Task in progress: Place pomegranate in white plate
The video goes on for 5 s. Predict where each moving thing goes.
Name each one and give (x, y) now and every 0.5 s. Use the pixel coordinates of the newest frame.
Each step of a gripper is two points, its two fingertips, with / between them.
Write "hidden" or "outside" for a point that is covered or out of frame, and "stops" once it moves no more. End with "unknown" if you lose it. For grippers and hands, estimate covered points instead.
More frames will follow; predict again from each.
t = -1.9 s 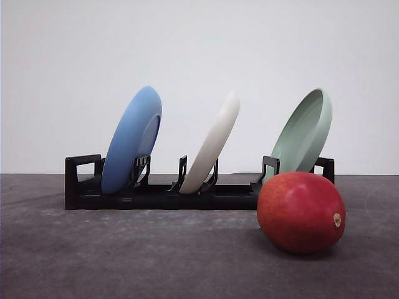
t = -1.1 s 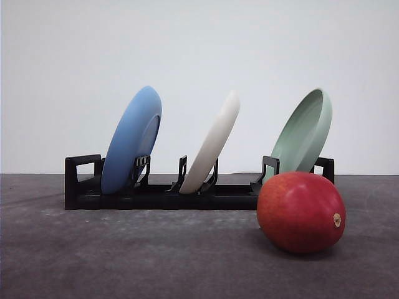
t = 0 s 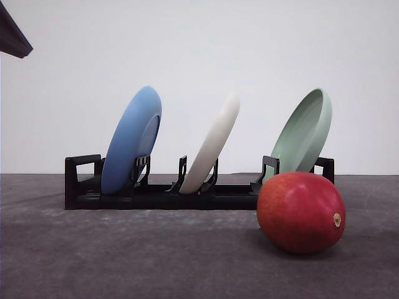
white plate: (211, 143) (211, 143) (211, 143) (211, 143) (211, 143) (211, 143) (210, 134) (206, 109) (208, 77) (178, 65) (127, 112)
left gripper: (22, 57)/(31, 50) (32, 45)/(57, 27) (104, 48)/(134, 33) (184, 85)/(219, 80) (209, 115)/(247, 116) (219, 129)/(247, 132) (220, 115)/(235, 119) (211, 82)/(228, 87) (211, 34)/(228, 39) (182, 11)/(198, 14) (110, 91)/(126, 106)
right gripper: outside (385, 65)/(390, 72) (378, 55)/(383, 62) (375, 51)/(380, 58) stops

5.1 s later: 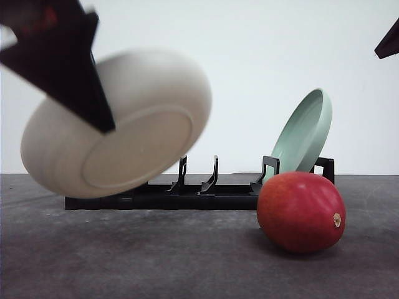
white plate: (117, 123) (140, 186) (147, 227) (147, 230) stops
red pomegranate: (301, 212) (301, 212) (301, 212) (301, 212) (301, 212) (301, 212) (301, 212) (301, 213) (271, 184) (221, 181) (159, 199)
left gripper: (94, 112)/(110, 130) (112, 188)/(115, 209) (110, 221)/(111, 238) (93, 143)/(119, 140) (31, 83)/(72, 70) (1, 63)/(28, 45) (0, 63)/(24, 45) stops
right gripper: (375, 51)/(380, 58) (375, 51)/(380, 58) (375, 51)/(380, 58) (374, 48)/(379, 55) (366, 49)/(390, 72) (332, 109)/(376, 133) (269, 164)/(331, 174) (262, 203)/(334, 204) (237, 179)/(306, 177) (185, 173)/(252, 169) (118, 186)/(186, 178)

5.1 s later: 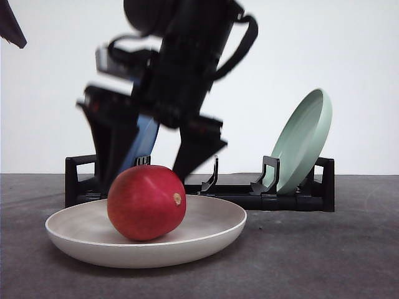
right gripper: (105, 189)/(173, 180) (149, 107)/(209, 122) (286, 119)/(336, 135) (332, 123)/(377, 139) (355, 125)/(395, 140) (360, 126)/(398, 141) (360, 126)/(398, 141) (360, 126)/(398, 141) outside outside outside

